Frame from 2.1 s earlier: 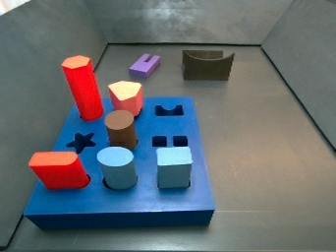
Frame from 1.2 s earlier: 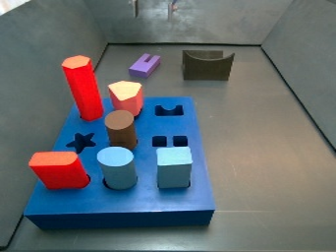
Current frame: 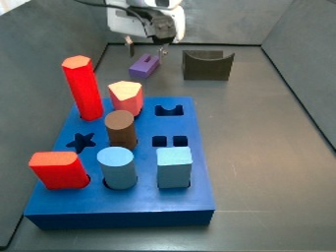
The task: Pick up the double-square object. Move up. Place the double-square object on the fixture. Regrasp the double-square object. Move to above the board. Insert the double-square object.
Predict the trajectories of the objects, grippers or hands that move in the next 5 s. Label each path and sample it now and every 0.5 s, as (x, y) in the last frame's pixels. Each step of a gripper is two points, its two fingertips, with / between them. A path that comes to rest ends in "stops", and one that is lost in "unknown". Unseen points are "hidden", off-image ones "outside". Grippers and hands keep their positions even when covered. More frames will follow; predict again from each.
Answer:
purple double-square block: (144, 66) (143, 66) (142, 65) (141, 63) (140, 60) (138, 46) (138, 31) (136, 9) (144, 4) (158, 10) (172, 16)
gripper: (161, 64)/(135, 58) (155, 67)/(141, 64) (153, 65)/(142, 63) (154, 67)/(143, 64) (153, 62)/(141, 60) (153, 46)/(141, 44) (153, 31)/(141, 29) (152, 9)/(139, 8) (158, 7)/(142, 7) (171, 16)/(154, 16) (184, 18)/(166, 18)

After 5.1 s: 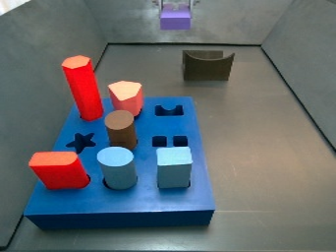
purple double-square block: (175, 17) (187, 7) (194, 1) (203, 4) (205, 20) (207, 36) (209, 49) (209, 54) (209, 57) stops
gripper: (186, 18)/(168, 18) (196, 9)/(180, 10) (203, 3)/(187, 3) (213, 3)/(198, 3) (216, 13)/(201, 13) (214, 42)/(200, 41) (213, 62)/(200, 61) (224, 53)/(195, 52) (229, 29)/(197, 29) (236, 10)/(200, 7) (241, 3)/outside

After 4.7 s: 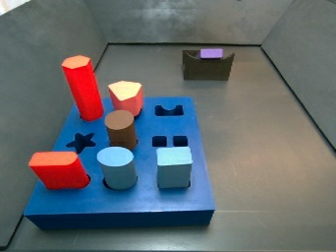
purple double-square block: (209, 57) (209, 57) (209, 57) (209, 57) (209, 57) (209, 57) (209, 57) (209, 57) (209, 57) (209, 57) (212, 47)
gripper: (240, 0)/outside (241, 3)/outside (239, 2)/outside outside outside outside (228, 13)/(193, 11) (223, 36)/(191, 35) (220, 55)/(190, 54) (221, 56)/(191, 56) (221, 47)/(206, 47)

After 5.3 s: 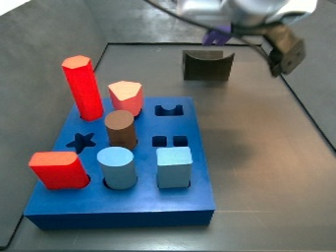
purple double-square block: (218, 33) (227, 8) (222, 1) hidden (178, 1) (171, 9) (174, 27) (173, 59) (169, 95) (168, 111) (169, 112)
gripper: (229, 33)/(212, 33) (240, 4)/(221, 3) outside outside outside outside (196, 4)/(164, 1) (188, 54)/(159, 54) (184, 91)/(157, 91) (180, 106)/(154, 106) (182, 105)/(156, 106)

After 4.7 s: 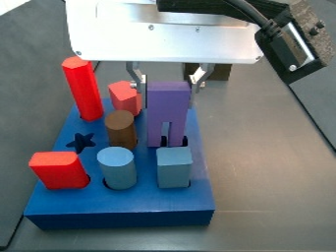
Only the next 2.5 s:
purple double-square block: (167, 113) (172, 112) (178, 113) (173, 117) (169, 124) (167, 131)
blue board with pegs: (127, 160) (127, 160) (126, 161) (125, 161) (123, 163) (121, 165)
gripper: (181, 106)/(155, 106) (184, 104)/(158, 105) (193, 105)/(167, 105) (185, 108)/(160, 108) (182, 119)/(158, 120) (179, 128)/(154, 128)

